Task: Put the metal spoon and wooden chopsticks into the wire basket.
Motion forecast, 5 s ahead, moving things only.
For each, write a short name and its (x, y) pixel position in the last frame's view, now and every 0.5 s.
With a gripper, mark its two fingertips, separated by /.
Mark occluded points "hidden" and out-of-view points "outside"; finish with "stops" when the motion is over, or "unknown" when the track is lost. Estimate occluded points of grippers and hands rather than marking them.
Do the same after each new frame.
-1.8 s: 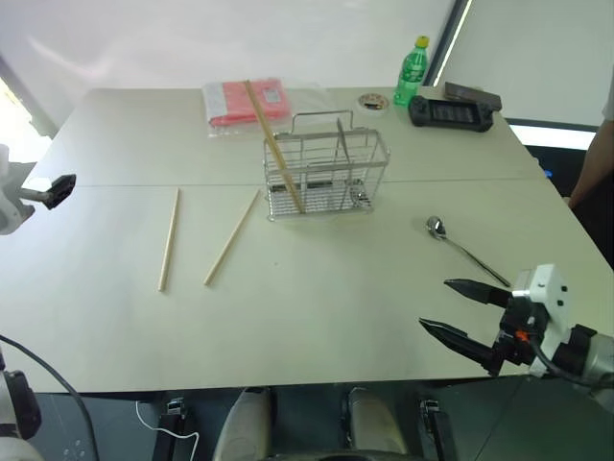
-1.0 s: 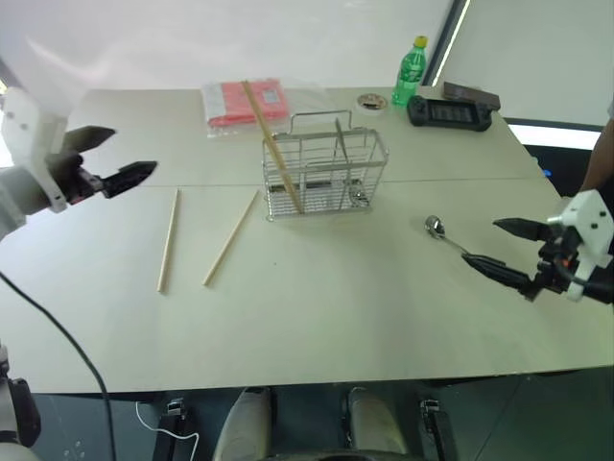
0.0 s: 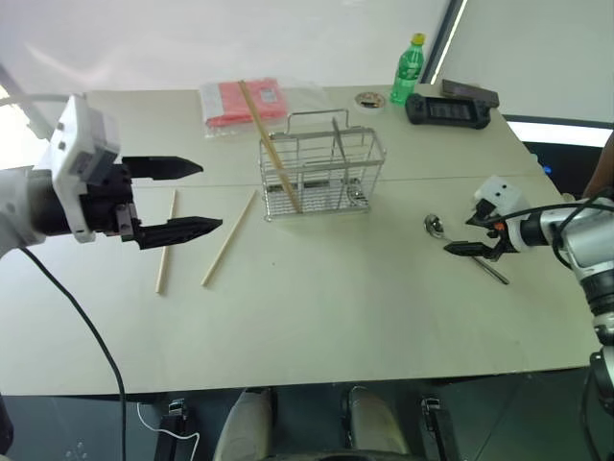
metal spoon: (464, 249) (464, 249) (462, 248) (433, 182) (394, 110) (360, 82) (350, 130) (340, 153) (337, 157) (341, 157) (346, 157)
left gripper: (224, 222)/(204, 170) (222, 245)/(207, 189) (221, 241)/(207, 184) (216, 213)/(197, 158) (214, 189)/(191, 135) (216, 178)/(192, 125) (218, 175)/(193, 121) (216, 174)/(191, 122) (182, 168)/(146, 142) (173, 187)/(147, 175) (195, 204)/(167, 192)
right gripper: (443, 248)/(465, 223) (437, 250)/(451, 233) (441, 243)/(447, 236) (419, 176)/(423, 170) (386, 102)/(390, 97) (355, 68)/(360, 64) (345, 101)/(351, 97) (351, 100)/(373, 90) (374, 160)/(390, 133) (377, 222)/(384, 186) (378, 241)/(385, 202)

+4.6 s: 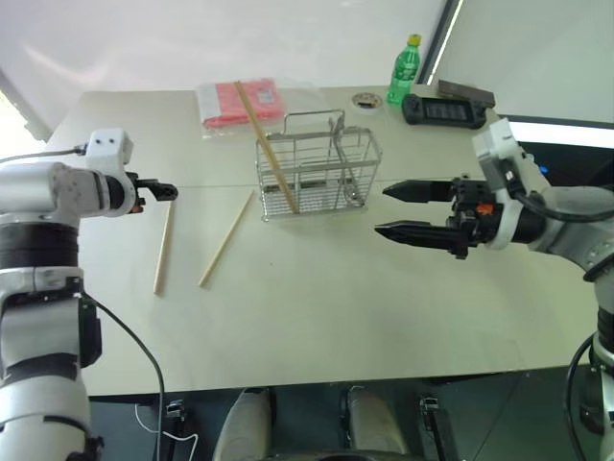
wooden chopstick: (167, 241) (167, 241) (167, 241) (189, 133) (212, 24) (269, 67) (278, 125) (286, 141) (295, 145) (300, 147) (300, 147)
left gripper: (178, 194)/(157, 182) (200, 206)/(169, 195) (184, 209)/(178, 206) (195, 105)/(188, 103) (205, 0)/(199, 0) (272, 30)/(266, 28) (285, 44)/(251, 47) (275, 101)/(238, 98) (261, 169)/(230, 157) (257, 215)/(233, 199) (249, 220)/(239, 210)
right gripper: (374, 228)/(382, 192) (379, 245)/(386, 205) (380, 254)/(386, 213) (384, 246)/(393, 209) (388, 239)/(400, 206) (389, 234)/(404, 201) (393, 220)/(410, 189) (390, 220)/(407, 191) (387, 225)/(403, 197) (385, 232)/(402, 204) (387, 232)/(404, 205)

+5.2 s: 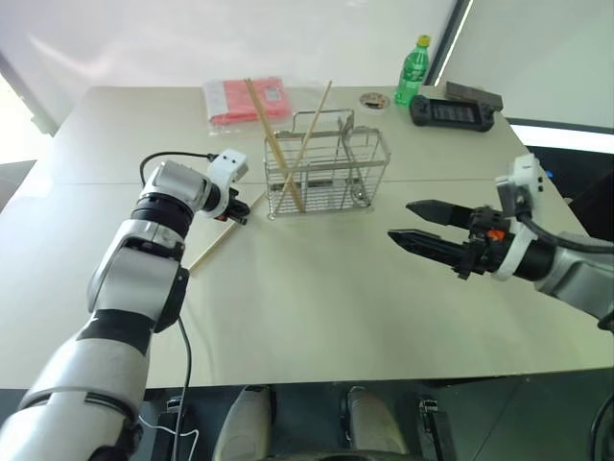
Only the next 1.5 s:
wooden chopstick: (225, 233) (181, 142) (248, 34) (286, 78)
left gripper: (247, 222)/(241, 214) (182, 120)/(178, 116) (245, 0)/(238, 0) (292, 45)/(286, 43)
right gripper: (388, 232)/(405, 206) (389, 237)/(406, 209) (393, 234)/(411, 206) (413, 212)/(436, 186)

